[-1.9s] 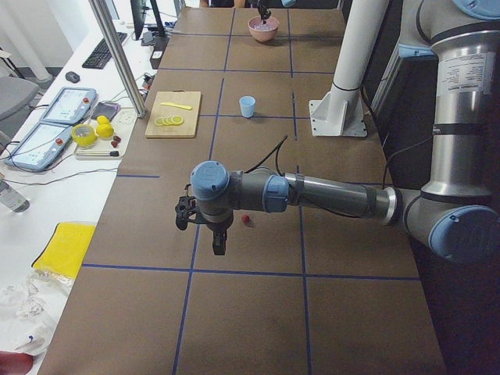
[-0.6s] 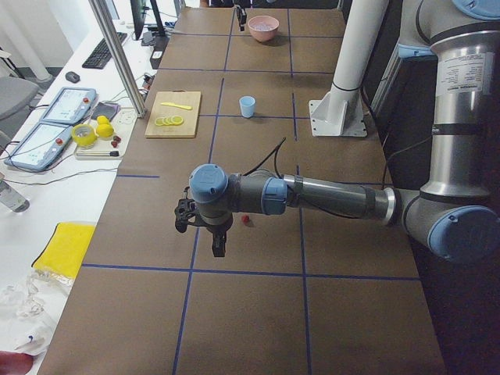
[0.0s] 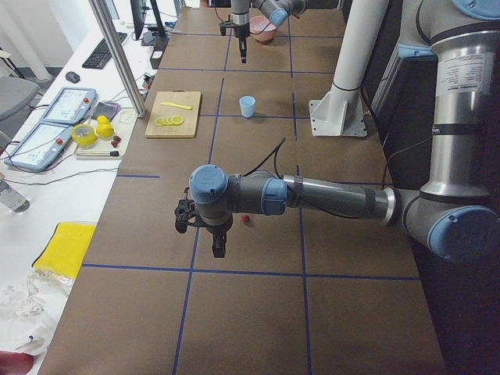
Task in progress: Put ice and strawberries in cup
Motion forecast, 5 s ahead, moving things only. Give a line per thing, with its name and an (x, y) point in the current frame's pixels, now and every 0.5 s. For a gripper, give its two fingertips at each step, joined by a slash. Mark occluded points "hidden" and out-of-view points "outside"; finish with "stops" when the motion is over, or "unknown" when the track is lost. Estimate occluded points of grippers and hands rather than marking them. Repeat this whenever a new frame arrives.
clear ice cube: (244, 63) (245, 74) (246, 86) (247, 98) hidden hidden hidden hidden hidden hidden hidden
robot's left gripper: (222, 252)/(224, 224) (222, 252)/(224, 224) (222, 252)/(224, 225) (221, 252)/(223, 224) (221, 252)/(223, 224) (223, 240)/(225, 214) (229, 231)/(230, 208) (238, 228)/(237, 207) (242, 230)/(241, 210) stops
robot's right gripper: (244, 63)/(244, 61) (246, 89)/(246, 87) (246, 99)/(246, 96) (247, 100)/(247, 97) (248, 102)/(248, 93) (246, 91)/(246, 81) (240, 74)/(240, 65) (240, 63)/(239, 54) (239, 56)/(238, 48) (238, 44)/(236, 36) (238, 39)/(235, 31)

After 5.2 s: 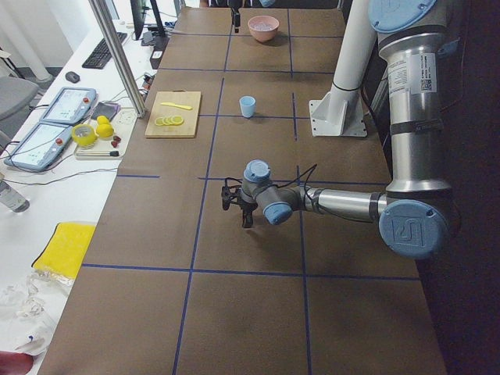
robot's left gripper: (245, 227)/(243, 210) (245, 225)/(244, 214) (247, 217)/(246, 210) (246, 183)/(245, 177) (242, 135)/(241, 130) (242, 114)/(241, 109) (241, 104)/(239, 100) (248, 103)/(246, 99) stops
robot's right gripper: (237, 36)/(235, 28) (237, 32)/(235, 24) (238, 29)/(235, 21) (241, 23)/(238, 15) (242, 13)/(239, 7) (245, 8)/(242, 2) stops

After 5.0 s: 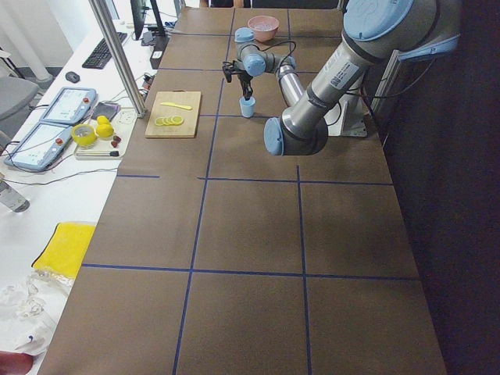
robot's left gripper: (247, 101)/(245, 96) (248, 102)/(243, 90) (242, 102)/(238, 88) (232, 113)/(231, 100) (219, 132)/(221, 118) (204, 170)/(211, 153) (203, 217)/(212, 194) (214, 258)/(221, 231) (220, 269)/(225, 240) (221, 276)/(226, 247) (219, 284)/(224, 255)

